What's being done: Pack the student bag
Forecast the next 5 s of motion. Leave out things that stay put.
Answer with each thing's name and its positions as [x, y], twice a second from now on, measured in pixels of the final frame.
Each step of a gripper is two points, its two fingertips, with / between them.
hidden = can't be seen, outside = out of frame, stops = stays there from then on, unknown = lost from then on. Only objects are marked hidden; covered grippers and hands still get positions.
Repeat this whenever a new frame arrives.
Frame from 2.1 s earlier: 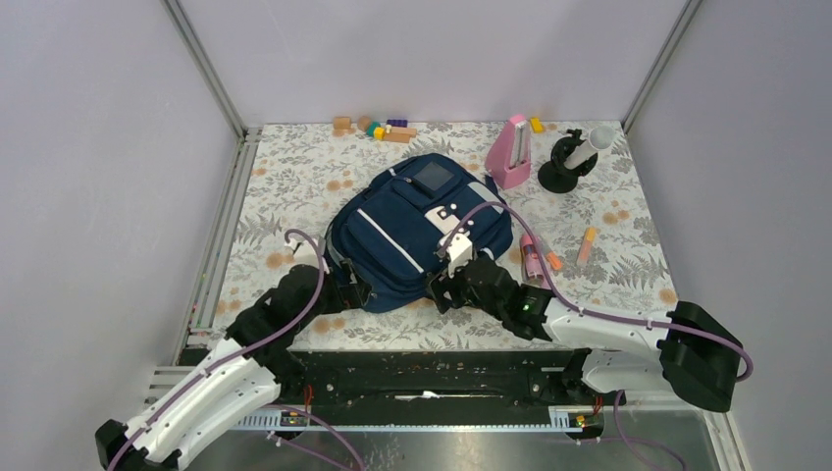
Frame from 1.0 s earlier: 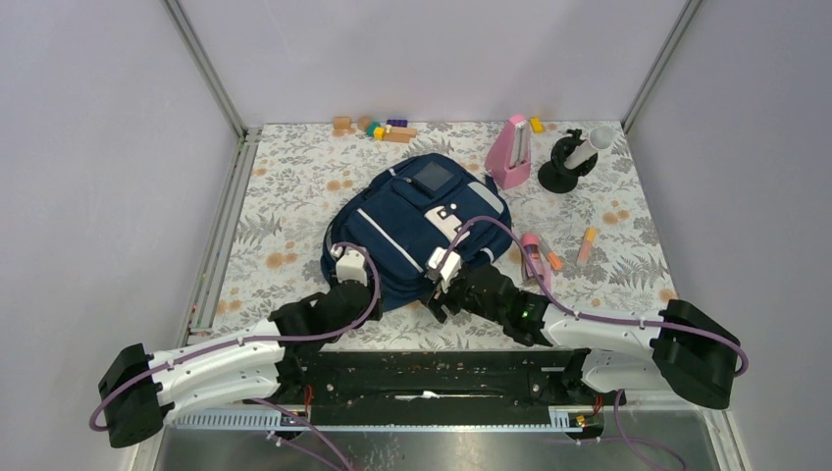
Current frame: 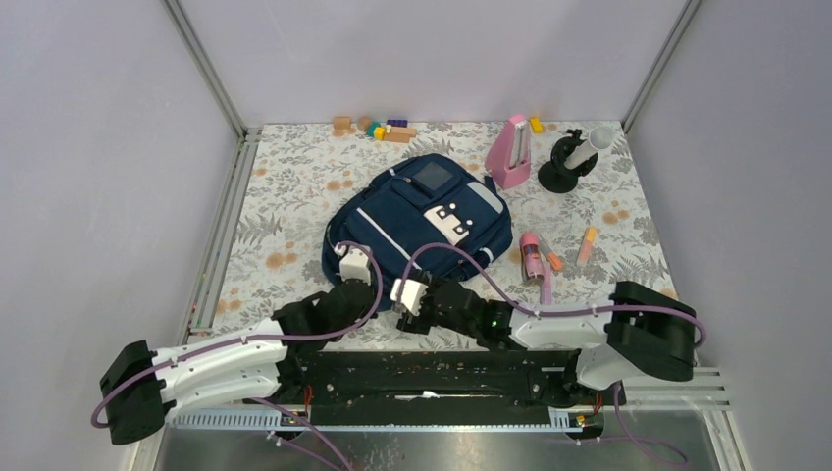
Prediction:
navy blue backpack: [416, 232] [416, 232] [419, 232] [422, 233] [430, 234] [432, 236] [435, 237] stops
robot's left gripper: [373, 290]/[377, 290] [366, 290]/[370, 291] [378, 290]/[378, 290] [375, 287]/[375, 287] [346, 268]/[346, 268] [341, 257]/[342, 257] [348, 260]/[349, 260] [346, 264]/[347, 264] stops
robot's right gripper: [402, 312]/[412, 282] [396, 280]/[396, 280] [416, 280]/[416, 280] [420, 279]/[420, 279] [430, 281]/[430, 281] [440, 282]/[440, 282] [428, 293]/[447, 263] [372, 285]/[387, 258] [370, 295]/[382, 272] [381, 284]/[381, 284] [393, 293]/[393, 293]

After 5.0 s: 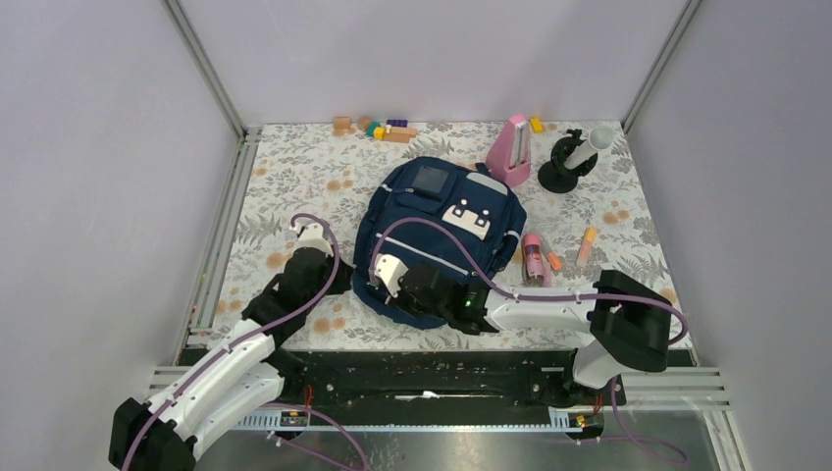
navy blue backpack: [437, 242] [437, 245] [436, 252] stops
robot's left gripper: [350, 268]/[350, 268] [351, 269]/[351, 269] [350, 270]/[350, 270] [349, 268]/[349, 268] [349, 262]/[350, 262] [352, 253]/[352, 253] [356, 248]/[357, 248] [354, 238]/[354, 238] [352, 237]/[353, 237] [352, 238]/[352, 237] [358, 241]/[359, 241]
robot's right gripper: [394, 293]/[394, 293] [401, 303]/[401, 303] [407, 315]/[407, 315] [409, 323]/[409, 323] [410, 329]/[410, 329] [411, 329]/[411, 329] [412, 330]/[412, 330] [406, 347]/[413, 326] [371, 331]/[380, 307] [384, 320]/[384, 320] [395, 326]/[395, 326]

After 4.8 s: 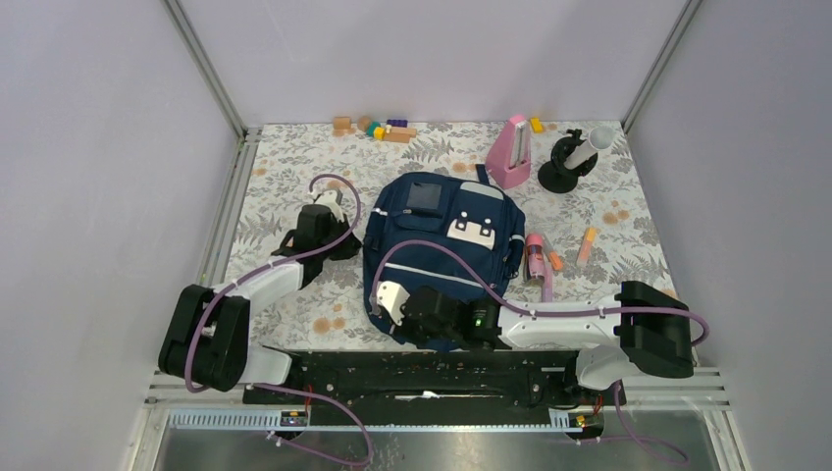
navy blue backpack: [442, 259] [430, 254] [416, 251] stops
robot's left gripper: [358, 242]/[358, 242] [351, 234]/[351, 234] [303, 227]/[332, 216] [313, 194]/[348, 183] [324, 210]/[360, 209] [329, 214]/[366, 217] [331, 215]/[369, 218] [336, 216]/[373, 222] [338, 216]/[375, 223] [371, 231]/[404, 252] [397, 253]/[422, 285]
robot's right gripper: [396, 326]/[396, 326] [397, 339]/[406, 313] [445, 273]/[474, 253] [467, 252]/[494, 253] [457, 241]/[474, 248] [465, 239]/[478, 248] [463, 238]/[473, 246] [469, 237]/[477, 244] [475, 237]/[478, 239] [478, 234]/[481, 236] [482, 220]/[485, 222]

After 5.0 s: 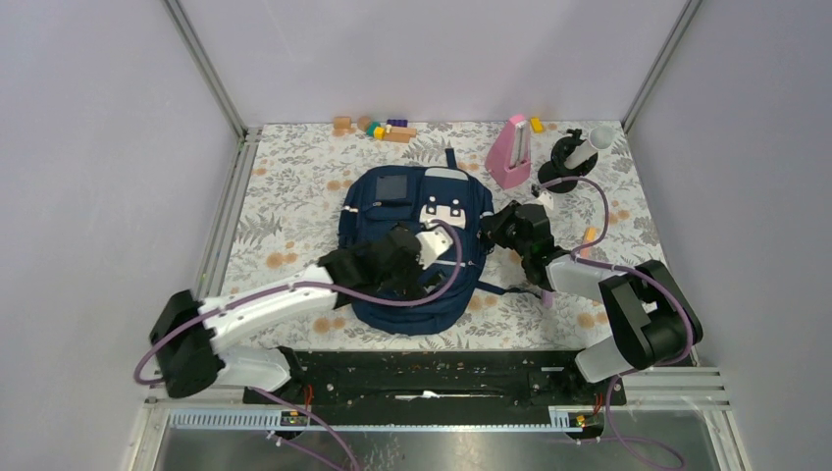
robot's left gripper: [397, 253]/[422, 285] [405, 265]/[414, 275] [407, 266]/[407, 267] [405, 264]/[405, 264] [400, 256]/[401, 257] [399, 256]/[400, 256] [399, 256]/[400, 257] [401, 256]/[402, 257] [408, 256]/[409, 257] [420, 255]/[421, 256] [429, 253]/[430, 253]
robot's right gripper: [482, 220]/[485, 222] [480, 217]/[482, 218] [479, 226]/[480, 227] [469, 244]/[470, 243] [467, 252]/[468, 252] [462, 267]/[463, 266] [453, 281]/[454, 280] [439, 291]/[440, 290] [421, 293]/[422, 292] [408, 292]/[408, 291] [391, 293]/[392, 293]

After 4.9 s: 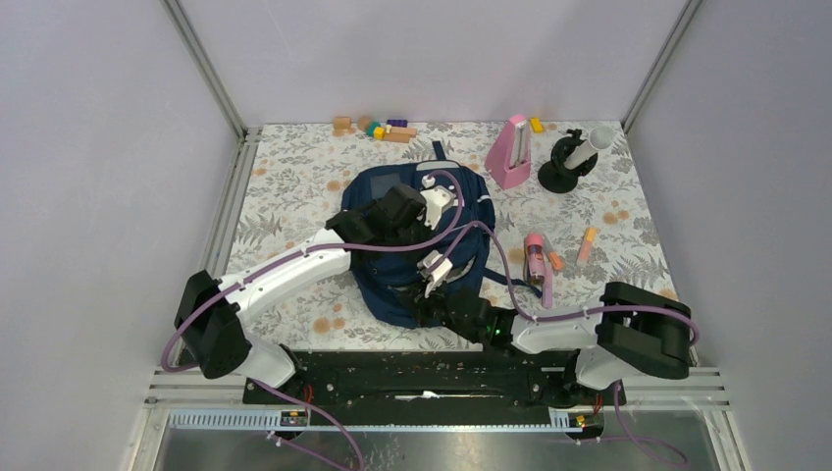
pink-capped pencil tube: [534, 258] [534, 258] [534, 258] [534, 258] [534, 258] [534, 258] [534, 258] [532, 256] [530, 255] [527, 245] [504, 248]
robot's left gripper: [427, 253]/[428, 254] [429, 252]/[430, 253] [430, 251]/[431, 252] [427, 244]/[428, 245] [405, 233]/[405, 234] stops
robot's right gripper: [396, 294]/[397, 294] [378, 281]/[378, 281] [376, 284]/[378, 282] [406, 294]/[431, 273] [480, 256]/[514, 248] [527, 256]/[557, 265] [526, 272]/[550, 280] [520, 265]/[540, 271] [517, 265]/[536, 270] [517, 256]/[536, 260] [499, 265]/[515, 265]

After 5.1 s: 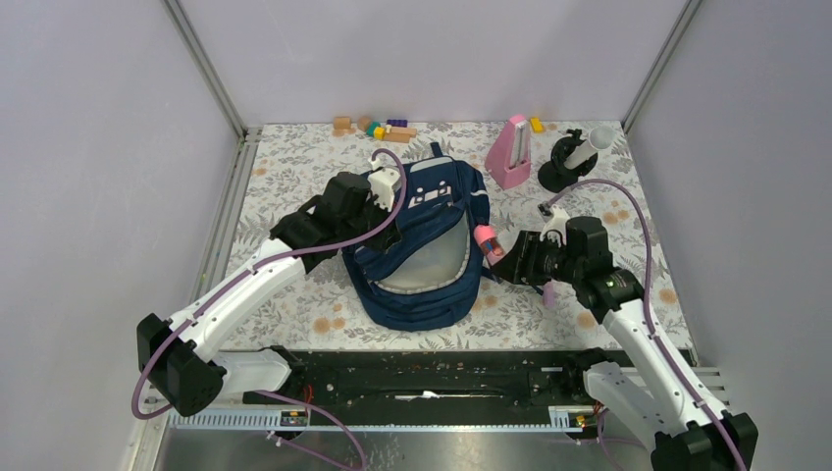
pink-capped pencil tube: [494, 251] [454, 261] [442, 248] hidden hidden hidden [454, 256] hidden hidden hidden hidden
robot's left gripper: [399, 236]/[400, 237] [400, 237]/[400, 237] [399, 236]/[400, 237] [400, 238]/[401, 238] [402, 239]/[402, 239] [405, 241]/[405, 242] [414, 240]/[415, 240] [425, 233]/[426, 234] [417, 225]/[444, 229] [359, 201]/[391, 198] [354, 200]/[387, 197]
robot's right gripper: [490, 269]/[505, 269] [449, 274]/[463, 277] [428, 246]/[444, 250] [421, 239]/[437, 239] [428, 245]/[453, 242] [448, 255]/[474, 248] [450, 274]/[474, 263] [411, 303]/[434, 288] [386, 299]/[409, 287] [385, 302]/[404, 291] [389, 302]/[403, 291]

